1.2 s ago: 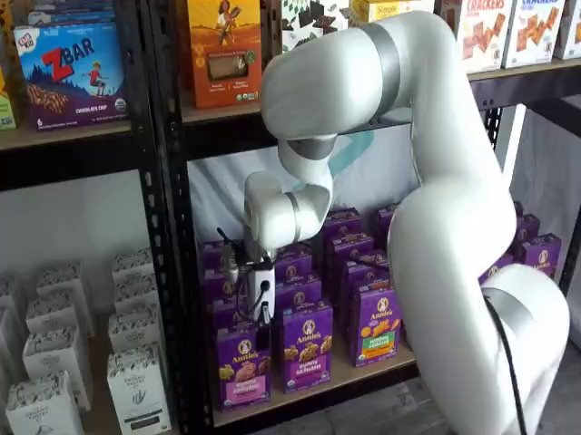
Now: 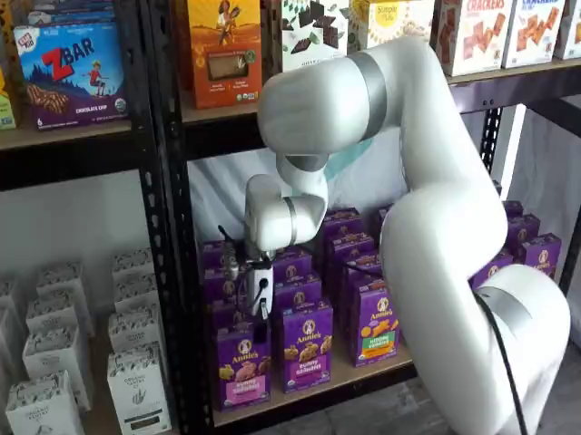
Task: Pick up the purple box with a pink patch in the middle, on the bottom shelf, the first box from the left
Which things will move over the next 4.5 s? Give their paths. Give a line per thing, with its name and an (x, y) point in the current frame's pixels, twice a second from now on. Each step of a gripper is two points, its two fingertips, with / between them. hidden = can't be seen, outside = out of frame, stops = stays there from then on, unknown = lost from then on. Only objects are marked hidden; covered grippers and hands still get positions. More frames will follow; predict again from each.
robot gripper: (261, 343)/(254, 313) (261, 343)/(254, 313) (260, 350)/(254, 319) (259, 357)/(253, 327) (258, 363)/(252, 336) (257, 365)/(252, 345) (257, 365)/(252, 347) (256, 365)/(251, 348) (255, 365)/(251, 349) (257, 369)/(252, 353)

